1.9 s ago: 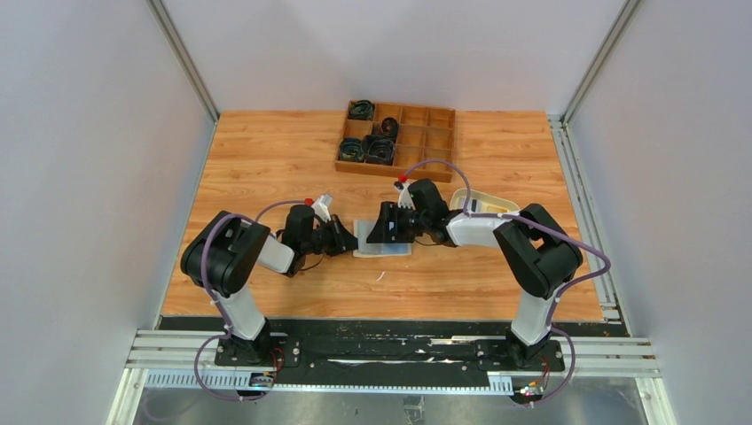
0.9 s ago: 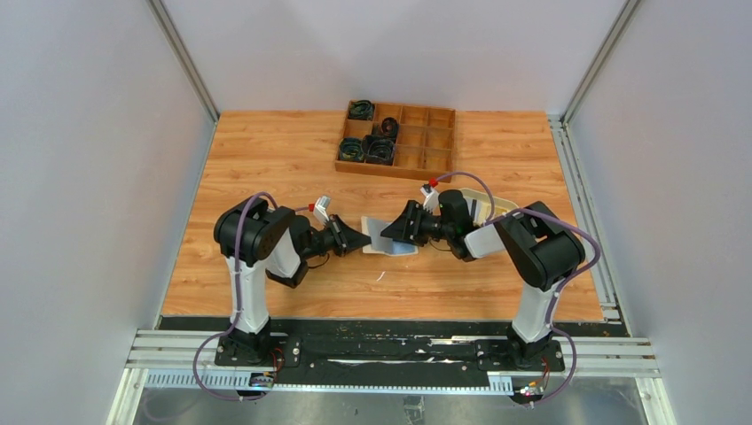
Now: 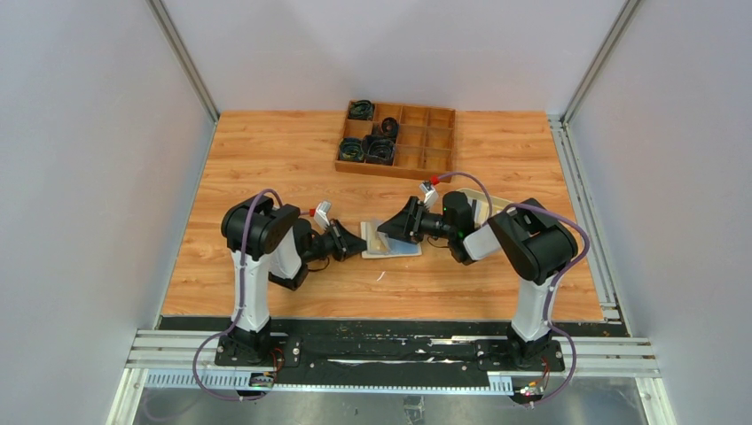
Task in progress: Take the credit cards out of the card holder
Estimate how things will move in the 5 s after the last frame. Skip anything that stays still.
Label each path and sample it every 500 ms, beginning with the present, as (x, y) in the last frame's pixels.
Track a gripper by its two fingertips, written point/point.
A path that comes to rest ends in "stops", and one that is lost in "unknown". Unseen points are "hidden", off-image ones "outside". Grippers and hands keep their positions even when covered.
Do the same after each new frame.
robot's right gripper: (378, 228)/(384, 234) (378, 233)/(385, 239) (379, 236)/(386, 242) (379, 236)/(386, 242) (370, 238)/(383, 241) (359, 241)/(379, 237) (366, 248)/(388, 243) (366, 246)/(388, 238) (364, 246)/(386, 235) (374, 245)/(396, 235) (378, 244)/(400, 234)

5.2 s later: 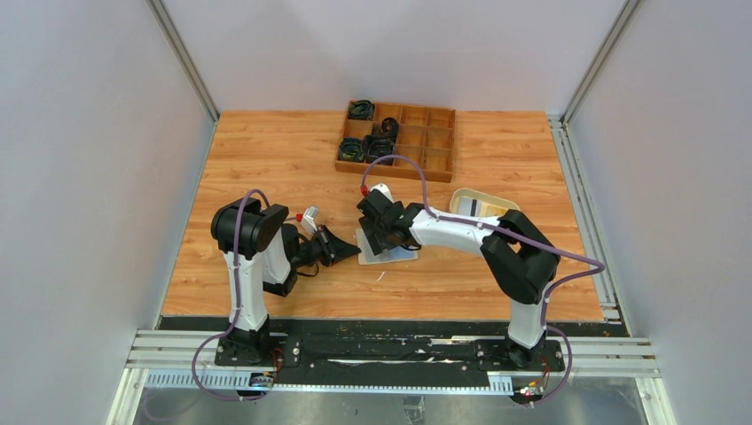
robot's right gripper: (377, 245)/(399, 235) (362, 247)/(384, 236) (368, 244)/(389, 233) (370, 243)/(392, 232) (371, 243)/(396, 230) (378, 236)/(405, 221) (377, 248)/(404, 237) (373, 240)/(396, 237) (373, 244)/(392, 245) stops

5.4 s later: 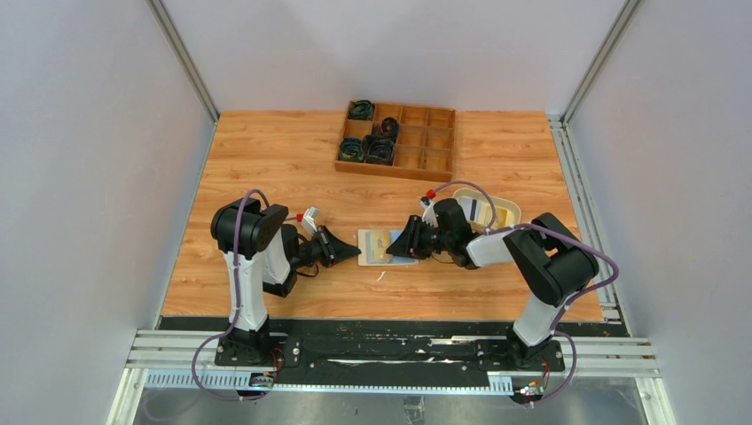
gold credit card: (380, 247) (377, 247) (374, 245) (373, 245) (376, 245) (383, 245) (395, 238) (440, 187) (477, 209) (496, 219) (497, 217)
robot's right gripper: (387, 251)/(392, 253) (382, 248)/(386, 250) (379, 246)/(381, 247) (370, 246)/(376, 250) (374, 244)/(380, 248) (384, 247)/(387, 249) (395, 248)/(395, 248) (458, 186)/(458, 186) (503, 219)/(503, 219) (502, 226)/(502, 226) (500, 220)/(500, 220)

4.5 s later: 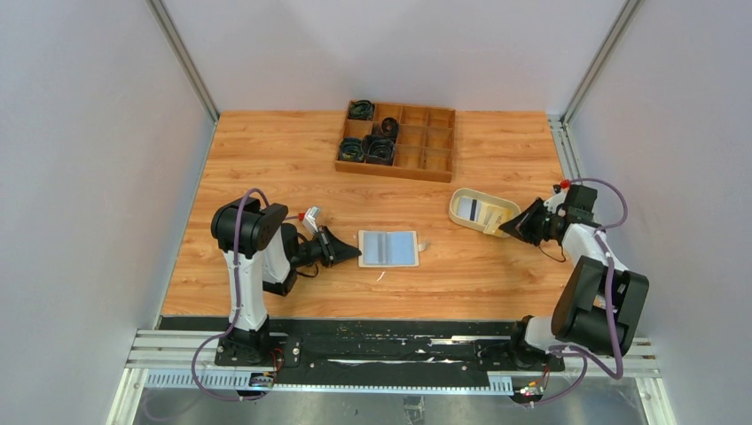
card holder with blue sleeves: (388, 248) (388, 249) (388, 249) (388, 250) (386, 247) (383, 243) (382, 248) (380, 252) (379, 256) (378, 259) (373, 257)
robot's left gripper: (360, 255)/(360, 255) (360, 256)/(360, 256) (360, 256)/(360, 256) (360, 254)/(360, 254) (363, 250)/(363, 250) (357, 248)/(357, 248) (354, 252)/(354, 252) (353, 253)/(353, 253) (351, 256)/(351, 256) stops
robot's right gripper: (501, 227)/(501, 227) (501, 220)/(501, 220) (502, 216)/(504, 218) (502, 197)/(514, 205) (387, 223)/(410, 217) (353, 239)/(377, 232) (355, 240)/(378, 233) (347, 238)/(372, 228) (349, 248)/(374, 236) (355, 248)/(381, 237) (361, 255)/(387, 243)

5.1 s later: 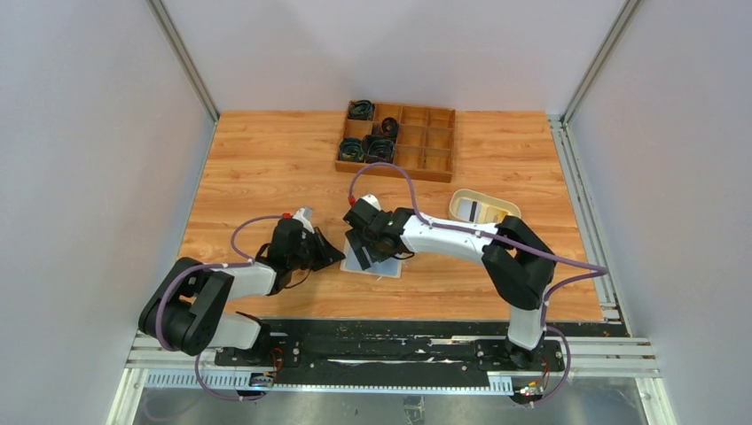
robot's right gripper: (365, 261)/(391, 248) (366, 276)/(389, 257) (370, 268)/(394, 250) (365, 256)/(389, 239) (336, 241)/(361, 225) (339, 244)/(363, 229) (343, 243)/(367, 228) (354, 241)/(377, 224) (345, 223)/(374, 204) (356, 246)/(378, 244) (348, 248)/(366, 250)

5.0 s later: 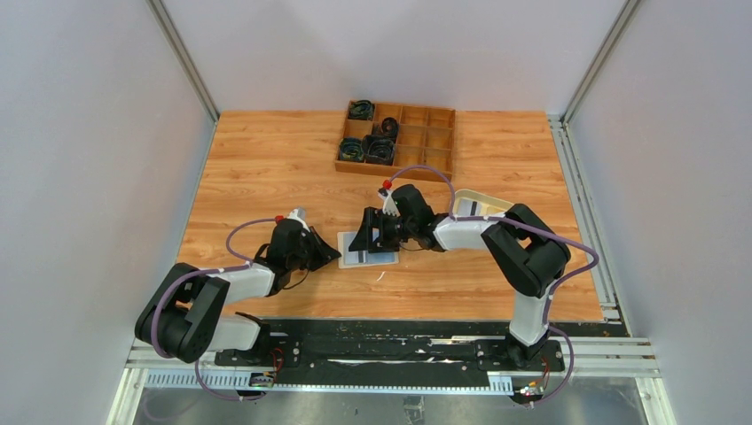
white card with black stripe: (356, 249) (354, 248) (350, 248) (352, 247) (354, 247) (360, 247) (370, 243) (405, 221) (458, 199) (474, 208) (472, 209)
robot's right gripper: (348, 248)/(366, 250) (346, 247)/(363, 252) (343, 243)/(356, 253) (340, 240)/(351, 250) (338, 246)/(351, 255) (348, 241)/(360, 250) (370, 254)/(370, 254) (401, 232)/(401, 232) (475, 208)/(475, 208) (479, 220)/(479, 220) (476, 217)/(476, 217)

